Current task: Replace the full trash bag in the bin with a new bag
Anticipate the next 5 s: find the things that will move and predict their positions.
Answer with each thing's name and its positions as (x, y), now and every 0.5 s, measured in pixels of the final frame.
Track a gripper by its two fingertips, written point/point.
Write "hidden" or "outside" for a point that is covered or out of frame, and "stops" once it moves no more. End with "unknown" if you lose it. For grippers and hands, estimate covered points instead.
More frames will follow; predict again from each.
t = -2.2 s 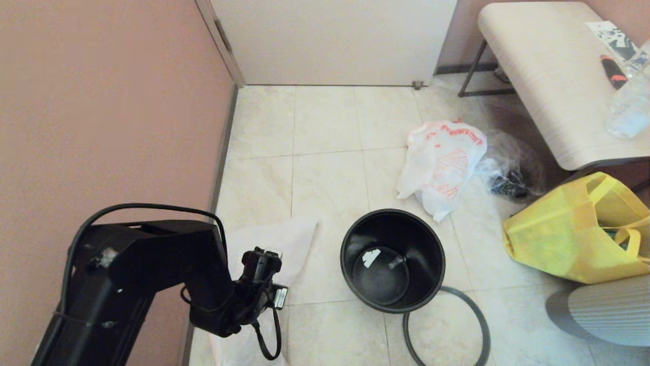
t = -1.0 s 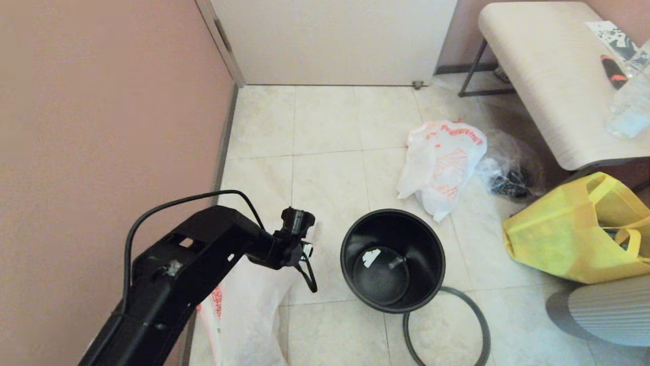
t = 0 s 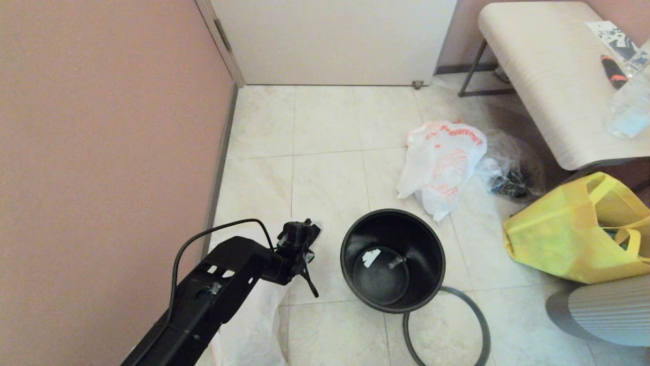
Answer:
white plastic bag with red print: (251, 292) (250, 293) (248, 295) (248, 296) (248, 297) (250, 310) (260, 306) (304, 289) (329, 290) (347, 296) (358, 301)
robot's left gripper: (286, 233)/(308, 251) (271, 239)/(293, 257) (268, 244)/(290, 262) (273, 250)/(283, 258) (278, 258)/(278, 259) (284, 276)/(285, 276) (272, 282)/(272, 282) (316, 266)/(317, 267) (378, 250)/(379, 250) (403, 261)/(404, 262) (373, 251)/(374, 251)

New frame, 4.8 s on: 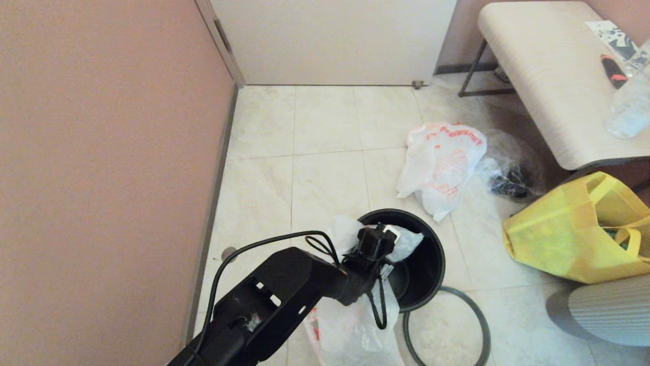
robot's left gripper: (379, 251)/(379, 251) (370, 261)/(370, 261) (376, 250)/(390, 261) (385, 243)/(413, 261) (361, 242)/(399, 261) (323, 243)/(368, 256) (313, 222)/(354, 228) (330, 217)/(350, 220) (340, 234)/(341, 234) (380, 232)/(381, 233) (394, 249)/(394, 249)

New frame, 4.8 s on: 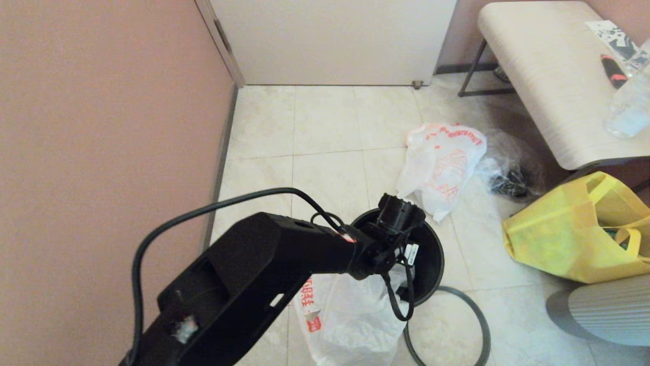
robot's left gripper: (396, 242)/(397, 242) (380, 256)/(381, 257) (375, 252)/(383, 257) (383, 235)/(408, 249) (375, 236)/(411, 253) (327, 290)/(339, 294) (290, 291)/(293, 292) (279, 281)/(300, 288) (283, 271)/(308, 282) (276, 274)/(304, 286) (269, 269)/(299, 282)

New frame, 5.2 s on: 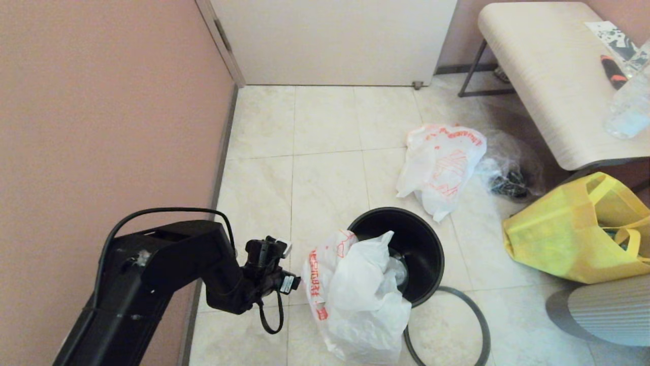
robot's left gripper: (269, 267)/(299, 279) (282, 262)/(312, 273) (291, 263)/(321, 273) (293, 270)/(320, 270) (293, 266)/(317, 264) (292, 258)/(317, 262) (295, 264)/(318, 270) (302, 263)/(324, 273) (310, 261)/(332, 271) (316, 264)/(329, 272) (323, 269)/(323, 269)

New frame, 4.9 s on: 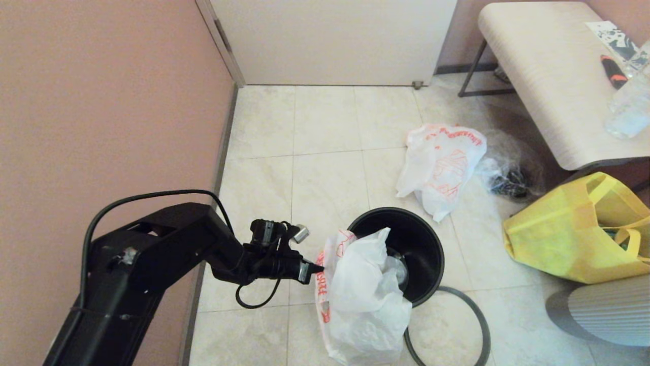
white plastic bag with red print: (362, 296) (361, 292) (356, 293) (376, 290) (383, 288) (392, 286) (399, 288) (403, 290) (402, 289) stops
robot's left gripper: (323, 269)/(323, 269) (326, 271)/(327, 271) (334, 281)/(334, 281) (395, 240)/(396, 240) (431, 234)/(432, 234) (451, 239)/(452, 240) (462, 237)/(463, 237) (467, 240)/(468, 240) (461, 239)/(462, 239) (457, 233)/(458, 233) (462, 236)/(463, 237)
robot's right gripper: outside outside outside outside outside outside (632, 294)/(633, 294) (514, 256)/(515, 256) (458, 261)/(479, 256) (445, 264)/(475, 251) (443, 248)/(472, 236)

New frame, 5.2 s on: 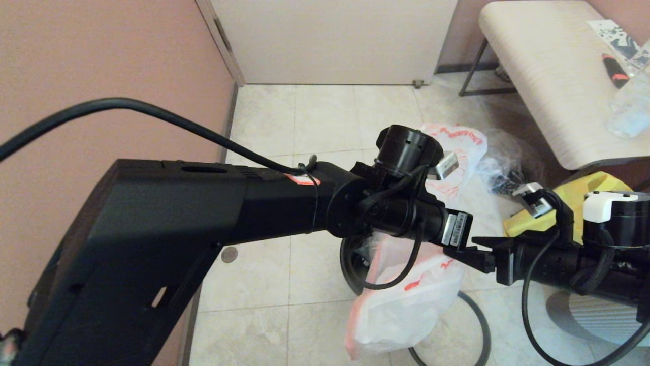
white plastic bag with red print: (405, 284) (420, 285) (422, 284) (420, 285) (418, 286) (416, 284) (415, 284) (415, 282) (412, 283) (401, 285) (391, 287)
robot's left gripper: (464, 234)/(465, 234) (464, 231)/(465, 231) (457, 229)/(458, 230) (429, 217)/(460, 225) (358, 251)/(397, 268) (344, 218)/(378, 233) (365, 224)/(401, 242) (379, 229)/(396, 238) (380, 235)/(381, 236) (358, 257)/(358, 257) (346, 250)/(347, 250)
robot's right gripper: (445, 247)/(474, 237) (453, 233)/(459, 232) (453, 232)/(453, 232) (449, 239)/(449, 239) (445, 239)/(445, 239) (445, 234)/(446, 234) (441, 233)/(441, 233) (439, 232)/(440, 232) (438, 215)/(438, 215) (421, 219)/(422, 219) (409, 206)/(412, 206)

